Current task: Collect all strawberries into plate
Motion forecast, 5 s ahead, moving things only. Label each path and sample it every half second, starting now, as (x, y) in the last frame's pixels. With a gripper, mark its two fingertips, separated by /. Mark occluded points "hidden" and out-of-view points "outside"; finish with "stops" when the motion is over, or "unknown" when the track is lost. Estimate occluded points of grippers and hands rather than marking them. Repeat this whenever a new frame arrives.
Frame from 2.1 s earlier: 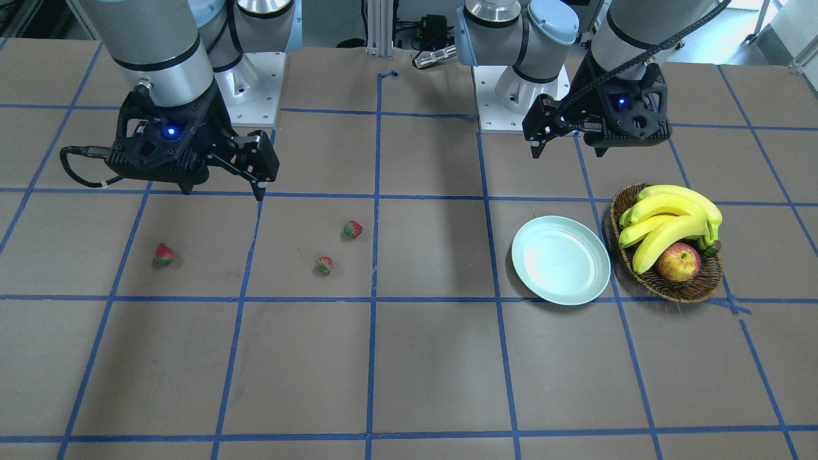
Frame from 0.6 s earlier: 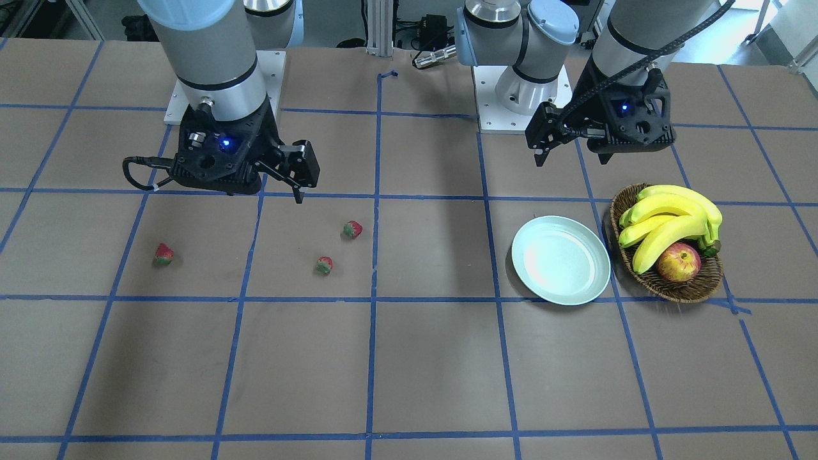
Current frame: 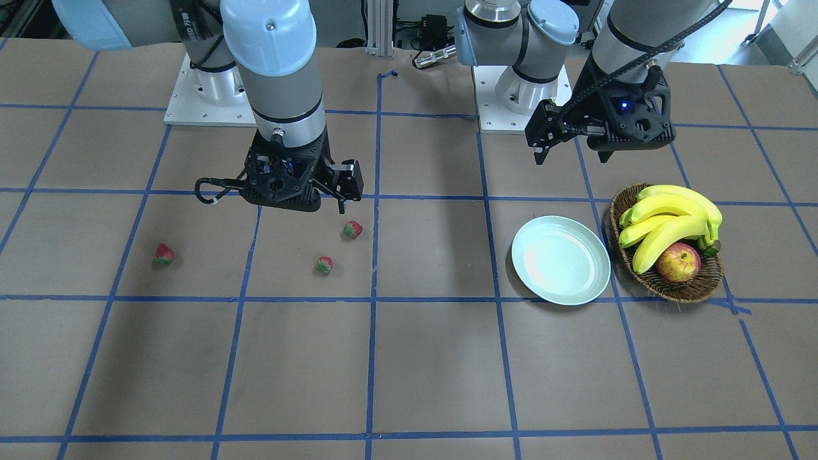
red strawberry: (353, 230) (353, 230) (353, 230) hidden hidden hidden (394, 248) (420, 255) (432, 261) stops
robot's right gripper: (347, 209)/(292, 202) (362, 212)/(311, 205) (369, 229)/(326, 222) (372, 235)/(336, 228) (362, 234)/(347, 231) (368, 241)/(353, 238) (420, 254)/(404, 252) (444, 256)/(423, 253) (423, 266)/(378, 259) (355, 273)/(309, 263) (341, 268)/(303, 260)

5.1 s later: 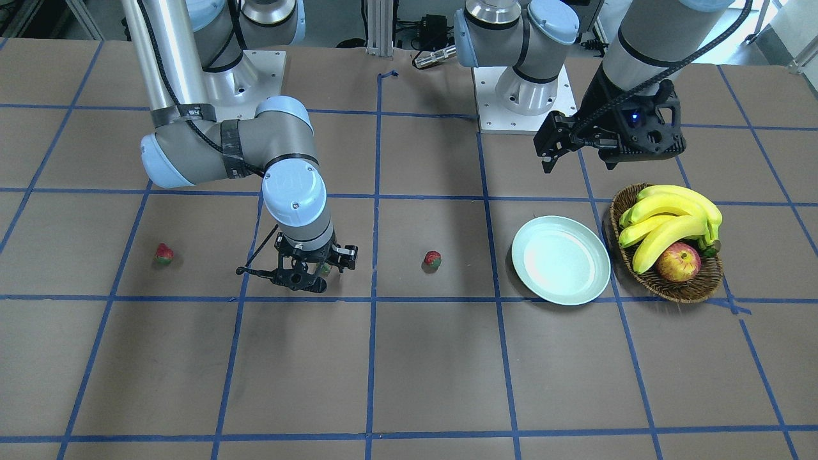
red strawberry: (325, 266) (346, 268) (368, 270) (387, 272) (398, 275) (409, 279) stops
robot's right gripper: (342, 267)/(305, 260) (332, 262)/(318, 259) (355, 267)/(341, 265) (407, 272)/(393, 270) (418, 273)/(397, 270) (386, 271)/(342, 265) (291, 267)/(243, 257) (207, 264)/(157, 257) (182, 259)/(135, 259) (186, 254)/(155, 255) (172, 255)/(156, 256)

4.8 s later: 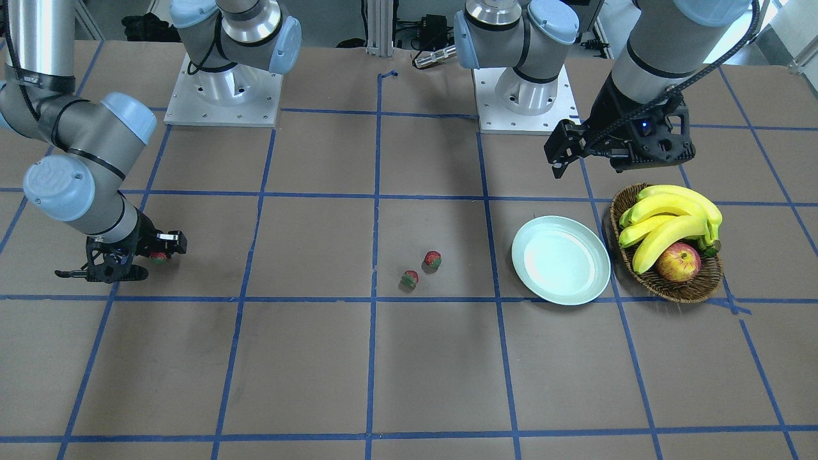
red strawberry: (160, 254) (207, 260) (260, 264) (325, 263) (390, 262) (406, 259) (412, 256) (413, 254) (413, 254) (413, 254) hidden
robot's left gripper: (614, 169)/(558, 175) (626, 160)/(569, 167) (615, 168)/(561, 174) (614, 177)/(560, 184) (615, 179)/(561, 186) (615, 179)/(561, 186) (615, 179)/(561, 186) (614, 181)/(561, 187) (616, 182)/(562, 188) (581, 214)/(527, 216) (516, 249)/(463, 243)
robot's right gripper: (173, 255)/(157, 255) (198, 260)/(181, 261) (288, 264)/(272, 263) (370, 267)/(355, 264) (412, 261)/(398, 259) (425, 253)/(410, 252) (434, 254)/(397, 250) (379, 253)/(331, 247) (293, 219)/(230, 216) (262, 189)/(194, 188) (240, 192)/(171, 189)

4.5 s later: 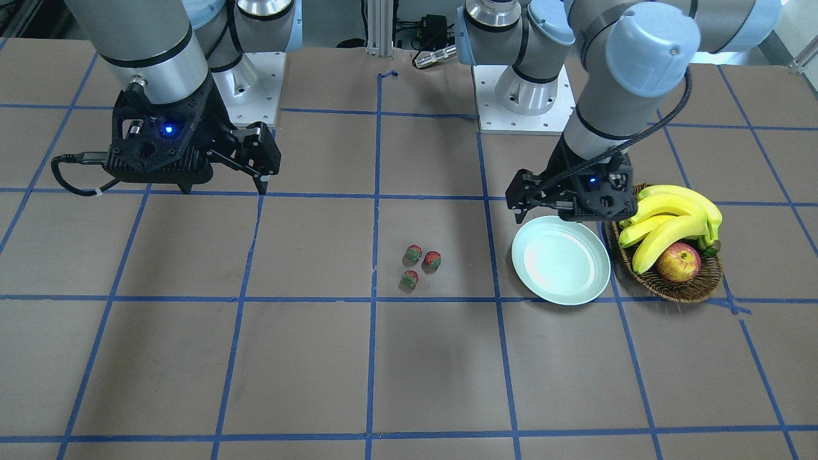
robot's left gripper: (575, 217)/(521, 218) (511, 252)/(458, 246) (459, 282)/(410, 269) (439, 289)/(394, 275) (434, 291)/(391, 277) (423, 291)/(390, 280) (412, 291)/(398, 286) (428, 301)/(413, 295) (539, 298)/(523, 294) (595, 272)/(580, 269) (594, 262)/(580, 260)
robot's right gripper: (262, 189)/(193, 188) (236, 192)/(167, 189) (222, 188)/(152, 185) (222, 178)/(153, 174) (224, 172)/(155, 169) (226, 171)/(157, 168) (225, 171)/(156, 168) (225, 172)/(156, 169) (222, 171)/(153, 168) stops

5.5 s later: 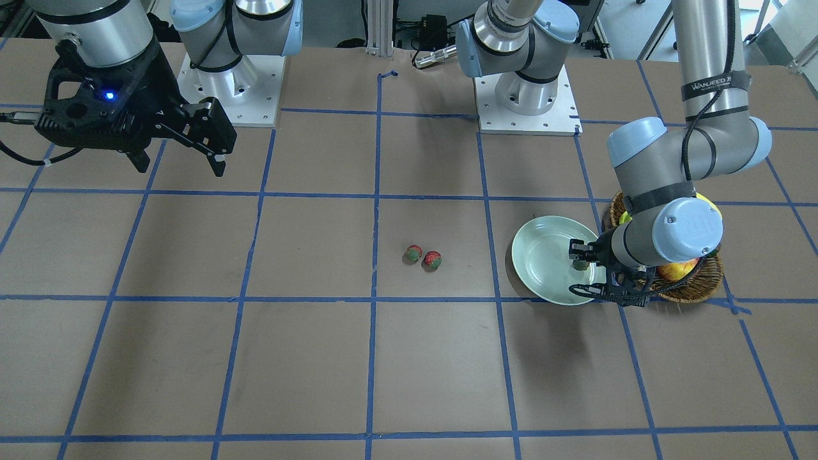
red strawberry: (432, 261) (432, 261) (432, 261) (432, 261) (432, 261) (432, 261) (454, 268) (499, 282) (535, 282) (564, 271) hidden
red strawberry: (580, 264) (574, 277) (568, 290) (566, 293) (566, 293) (566, 293) (566, 293) hidden hidden (566, 293) (566, 293)
robot's left gripper: (603, 263)/(572, 257) (575, 264)/(528, 258) (503, 249)/(457, 248) (469, 248)/(425, 249) (458, 253)/(417, 256) (451, 256)/(421, 258) (443, 261)/(429, 263) (484, 284)/(468, 285) (561, 279)/(545, 280) (580, 263)/(564, 265) (585, 259)/(569, 261)

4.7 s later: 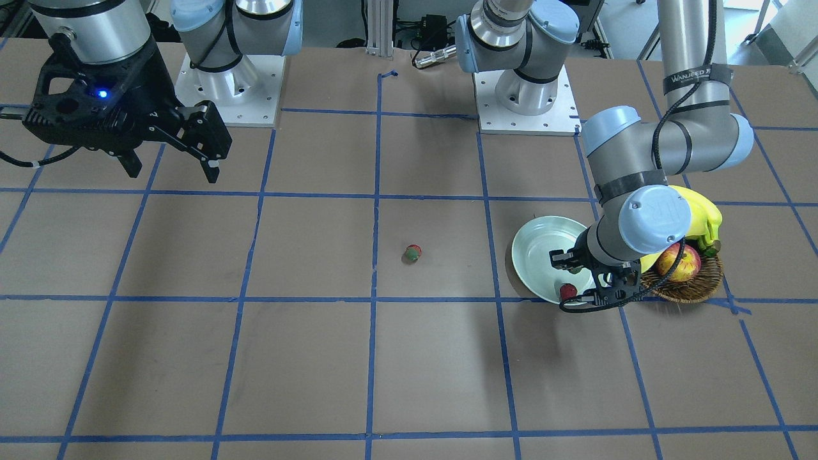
robot's left gripper: (582, 261)/(567, 263) (589, 257)/(567, 260) (592, 259)/(547, 264) (524, 263)/(477, 265) (456, 261)/(410, 255) (438, 256)/(395, 248) (429, 252)/(388, 244) (424, 251)/(389, 245) (412, 255)/(398, 252) (474, 275)/(458, 273) (560, 272)/(544, 271)

